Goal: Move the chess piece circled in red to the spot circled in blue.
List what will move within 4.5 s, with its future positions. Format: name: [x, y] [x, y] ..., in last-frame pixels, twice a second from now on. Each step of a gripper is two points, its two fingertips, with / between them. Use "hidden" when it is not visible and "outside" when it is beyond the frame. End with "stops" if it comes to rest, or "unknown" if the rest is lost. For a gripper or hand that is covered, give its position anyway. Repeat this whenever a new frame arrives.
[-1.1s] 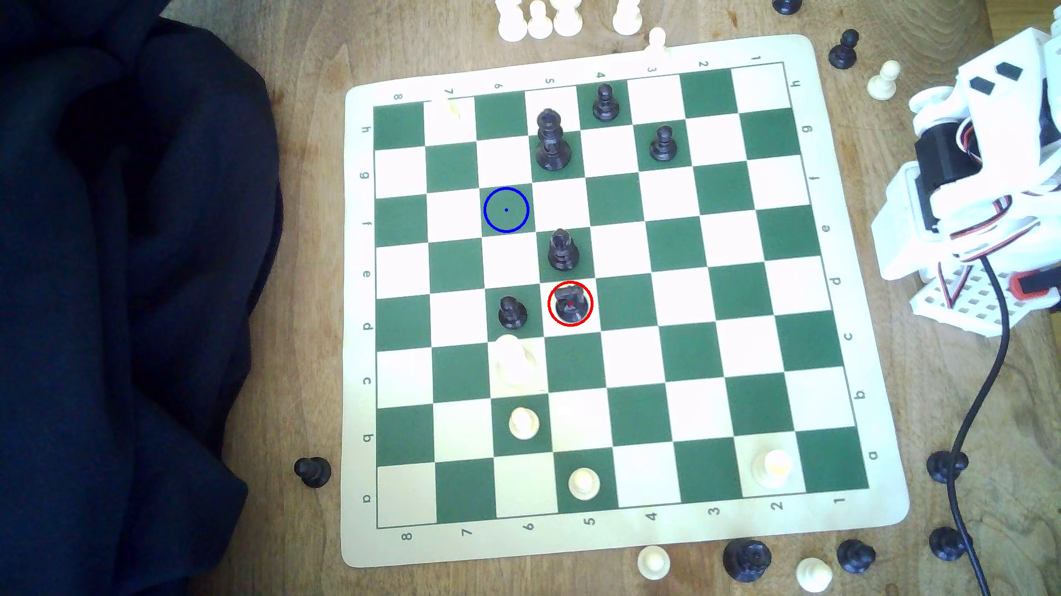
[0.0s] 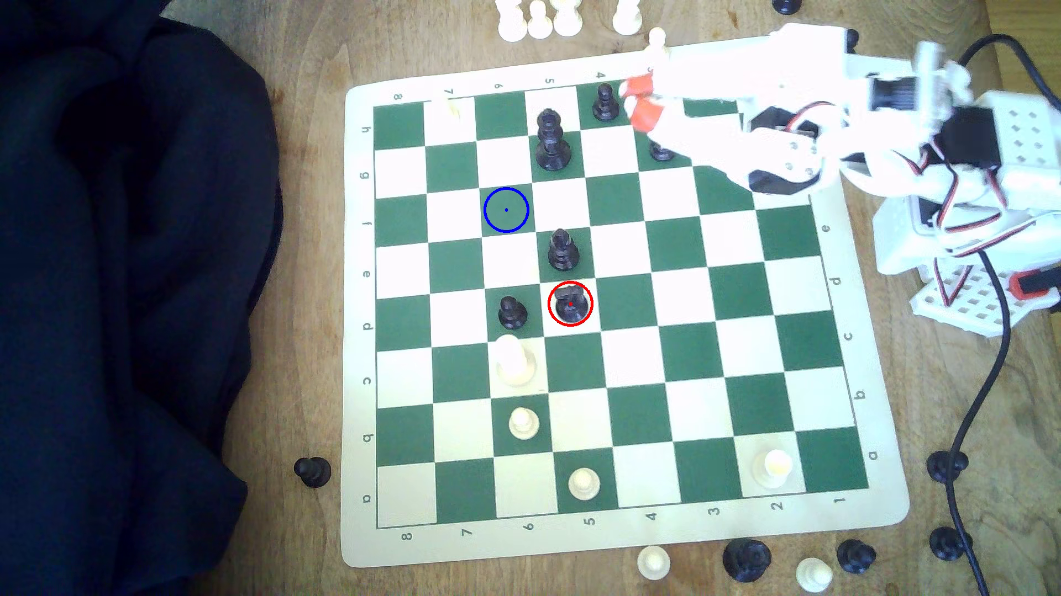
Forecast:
black chess knight: [570, 303] [570, 303] [570, 303] [570, 303] [570, 303] [570, 303] [569, 302] [554, 279] [517, 216] [500, 199]
gripper: [626, 91]/[626, 92] [625, 233]/[631, 250] [620, 269]/[630, 292] [583, 290]/[592, 312] [572, 288]/[579, 309] [553, 288]/[560, 309] [558, 292]/[560, 297] [543, 273]/[544, 278] [503, 188]/[503, 193] [485, 184]/[484, 188]

